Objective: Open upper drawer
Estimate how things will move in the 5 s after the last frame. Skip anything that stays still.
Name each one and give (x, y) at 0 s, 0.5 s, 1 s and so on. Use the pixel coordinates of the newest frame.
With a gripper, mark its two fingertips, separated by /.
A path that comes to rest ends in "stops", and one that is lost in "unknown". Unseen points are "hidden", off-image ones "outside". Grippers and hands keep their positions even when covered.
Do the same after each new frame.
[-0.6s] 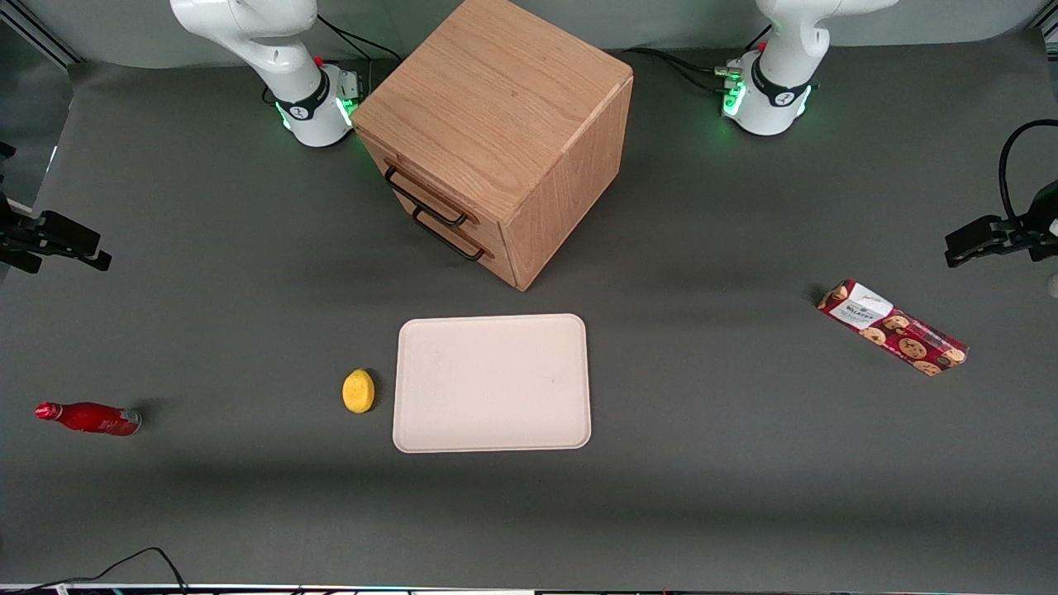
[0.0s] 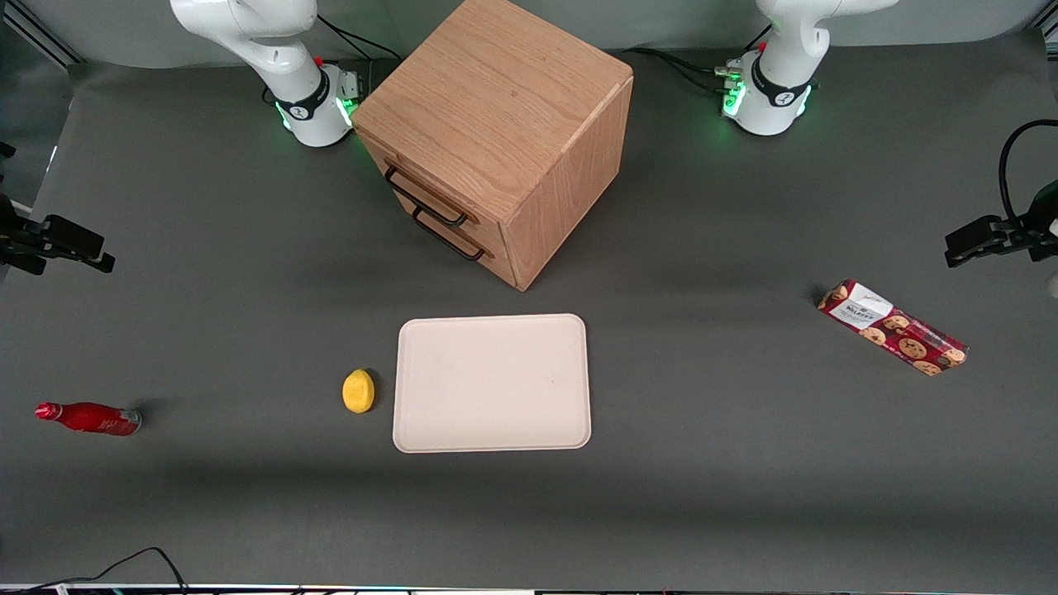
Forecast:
wooden upper drawer with black handle: (474, 136) (474, 136) (474, 136) (474, 136) (474, 136) (474, 136) (474, 136) (474, 136) (470, 142) (458, 155) (443, 176)
gripper: (47, 269)/(111, 267) (129, 278)/(190, 258) (239, 272)/(285, 232) (334, 258)/(371, 215) (375, 249)/(407, 207) (399, 243)/(429, 202) (403, 244)/(433, 204) (405, 248)/(434, 209) (400, 254)/(430, 215) (382, 268)/(414, 230) (359, 289)/(393, 252)

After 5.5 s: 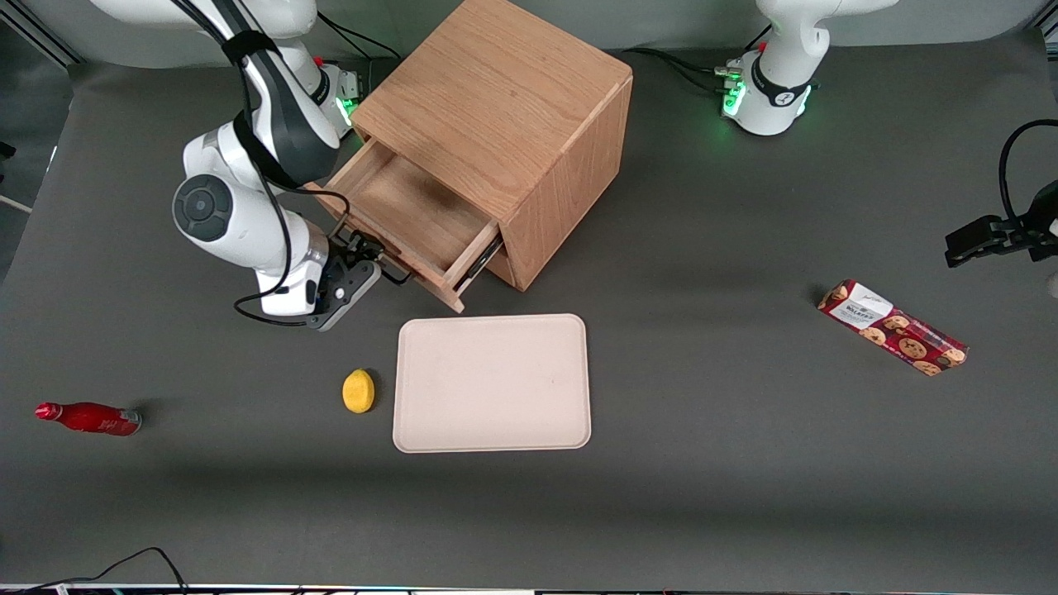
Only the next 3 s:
wooden upper drawer with black handle: (431, 188) (417, 206) (404, 223) (396, 233) (389, 242) stops
gripper: (344, 302)/(380, 266) (322, 321)/(360, 286) (303, 337)/(343, 303) (288, 350)/(328, 316) (283, 354)/(323, 321) (265, 346)/(306, 312) (160, 320)/(218, 293)

